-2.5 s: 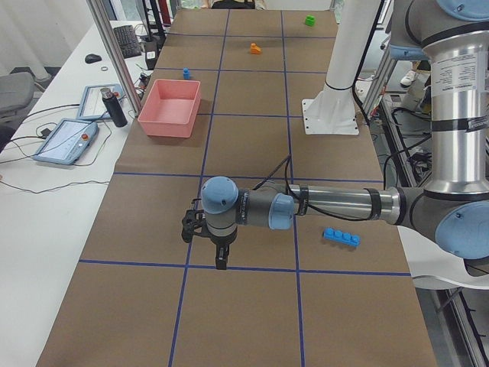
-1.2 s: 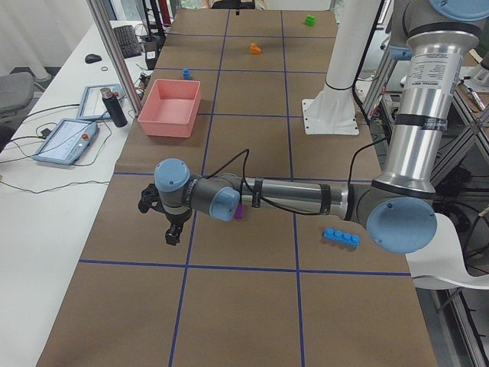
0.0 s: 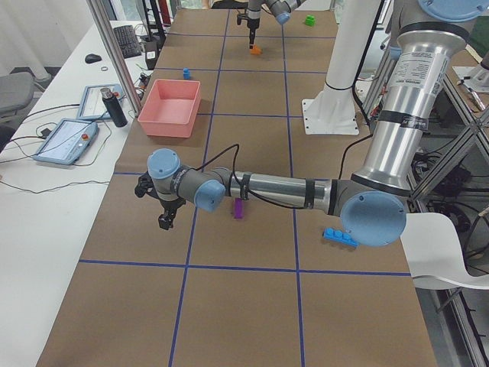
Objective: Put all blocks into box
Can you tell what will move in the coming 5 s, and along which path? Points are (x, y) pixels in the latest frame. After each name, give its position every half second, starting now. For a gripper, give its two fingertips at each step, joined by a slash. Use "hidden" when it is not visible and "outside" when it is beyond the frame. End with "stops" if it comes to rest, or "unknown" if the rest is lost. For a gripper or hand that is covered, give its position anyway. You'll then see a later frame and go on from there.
orange block: (255, 49) (255, 49) (242, 49) (221, 48) (203, 55) (188, 72) (182, 84) (184, 94) stops
robot's left gripper: (171, 226)/(183, 205) (171, 226)/(183, 204) (173, 225)/(184, 204) (174, 224)/(185, 203) (175, 221)/(186, 200) (175, 221)/(186, 200) (175, 217)/(187, 196) (185, 201)/(198, 184) (214, 195)/(229, 182) (226, 204)/(245, 195) (228, 207)/(247, 199)
robot's right gripper: (252, 49)/(252, 42) (253, 52)/(253, 47) (248, 52)/(248, 49) (219, 47)/(220, 45) (187, 56)/(189, 53) (174, 73)/(176, 70) (179, 87)/(184, 79) (177, 84)/(184, 75) (178, 69)/(185, 61) (179, 64)/(186, 56) (179, 64)/(186, 56)

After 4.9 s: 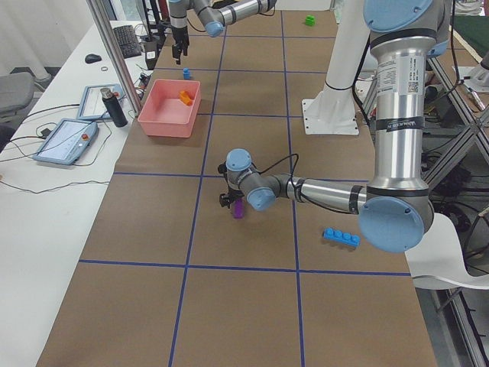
purple block: (238, 208) (235, 193) (232, 178) (216, 151) (190, 114) (169, 98) hidden hidden hidden hidden hidden
robot's left gripper: (228, 206)/(247, 199) (233, 207)/(242, 203) (232, 194)/(238, 190) (219, 152)/(221, 146) (191, 116)/(192, 109) (165, 99)/(165, 93) (162, 106)/(163, 100) (166, 109)/(169, 100) (165, 109)/(170, 96) (165, 110)/(170, 97) (167, 114)/(174, 101)
robot's right gripper: (179, 64)/(186, 56) (179, 64)/(185, 56) (179, 64)/(185, 56) (179, 64)/(185, 56) (180, 61)/(185, 53) (178, 61)/(181, 52) (179, 66)/(182, 58) (181, 69)/(184, 60) (185, 76)/(188, 66) (186, 75)/(187, 71) (170, 62)/(173, 60)

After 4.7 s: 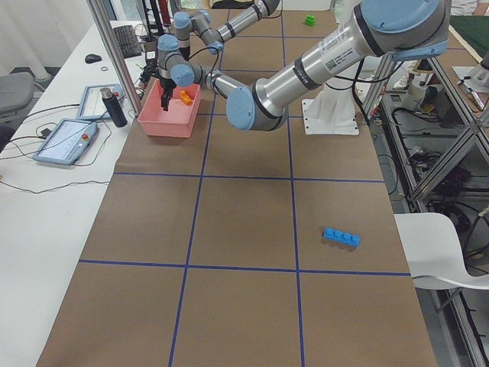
robot's left gripper: (166, 111)/(171, 98) (167, 117)/(174, 103) (167, 117)/(174, 104) (167, 117)/(174, 104) (171, 122)/(178, 108) (185, 148)/(193, 132) (227, 193)/(236, 175) (277, 236)/(284, 214) (309, 250)/(315, 227) (318, 243)/(323, 220) (318, 244)/(324, 223)
robot's right gripper: (182, 72)/(184, 68) (166, 61)/(169, 59) (161, 74)/(165, 71) (162, 78)/(166, 73) (159, 73)/(167, 65) (175, 56)/(181, 47) (208, 37)/(210, 29) (238, 26)/(238, 18) (243, 25)/(243, 17) stops

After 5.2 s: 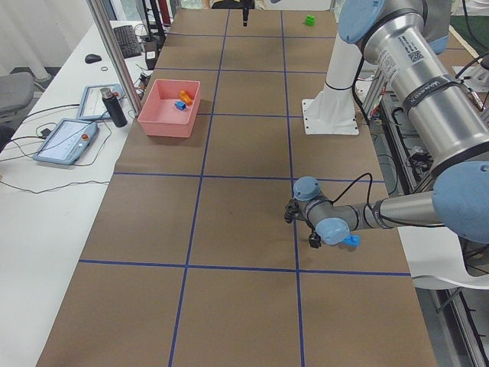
long blue block: (341, 238) (341, 238) (341, 238) (341, 240) (334, 231) (302, 193) (269, 156) (237, 126) (207, 107) (177, 87) (172, 97)
robot's left gripper: (318, 245)/(324, 224) (321, 244)/(327, 227) (324, 242)/(328, 231) (325, 242)/(328, 232) (323, 233)/(326, 225) (302, 200)/(304, 193) (259, 162)/(260, 154) (218, 117)/(219, 111) (181, 87)/(181, 81) (164, 86)/(163, 81) (166, 94)/(165, 87)
robot's right gripper: (246, 26)/(246, 18) (245, 26)/(245, 18) (245, 26)/(245, 19) (245, 27)/(245, 19) (245, 27)/(245, 19) (243, 28)/(243, 20) (243, 28)/(243, 20) (242, 29)/(242, 21) (242, 29)/(242, 21) (247, 27)/(247, 19) (256, 22)/(254, 14)

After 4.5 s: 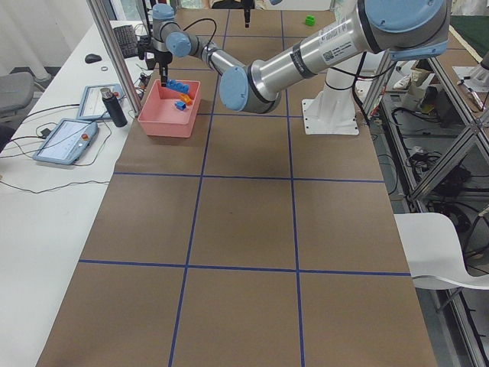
long blue block: (176, 86) (172, 97) (168, 107) (168, 107) hidden hidden hidden hidden hidden hidden hidden
green block: (309, 21) (309, 21) (309, 21) (309, 21) (309, 21) (309, 21) (309, 21) (309, 21) (306, 20) (301, 19) (287, 17)
robot's left gripper: (164, 87)/(163, 82) (166, 94)/(165, 87) (170, 95)/(170, 82) (174, 114)/(179, 101) (172, 136)/(181, 121) (174, 141)/(183, 126) (175, 140)/(184, 125) (175, 139)/(184, 124) stops
robot's right gripper: (247, 27)/(247, 19) (256, 22)/(255, 14) (264, 18)/(262, 10) (283, 16)/(280, 9) (302, 16)/(302, 10) (312, 18)/(314, 12) (309, 19)/(310, 13) (310, 20)/(311, 15) (309, 20)/(310, 16) (304, 20)/(305, 17) (289, 18)/(289, 16)

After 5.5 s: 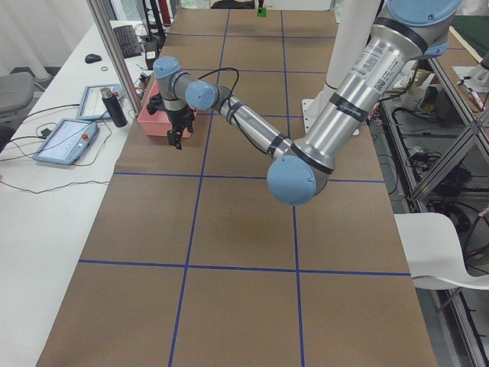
green block: (261, 12) (236, 9) (215, 22) (198, 44) (181, 66) (177, 85) (181, 101) (185, 115) stops
robot's left gripper: (180, 150)/(191, 134) (182, 180)/(192, 163) (175, 187)/(186, 169) (175, 188)/(185, 169) (175, 189)/(185, 170) (175, 190)/(185, 171) (180, 195)/(189, 176) (194, 223)/(203, 203) (204, 252)/(215, 228) (210, 261)/(220, 235) (208, 259)/(220, 233)
robot's right gripper: (260, 12)/(260, 10) (232, 6)/(232, 3) (210, 21)/(210, 19) (191, 44)/(193, 41) (174, 68)/(176, 64) (171, 85)/(173, 82) (169, 92)/(177, 84) (165, 81)/(173, 72) (170, 57)/(176, 48) (187, 35)/(189, 27) (217, 18)/(217, 11)

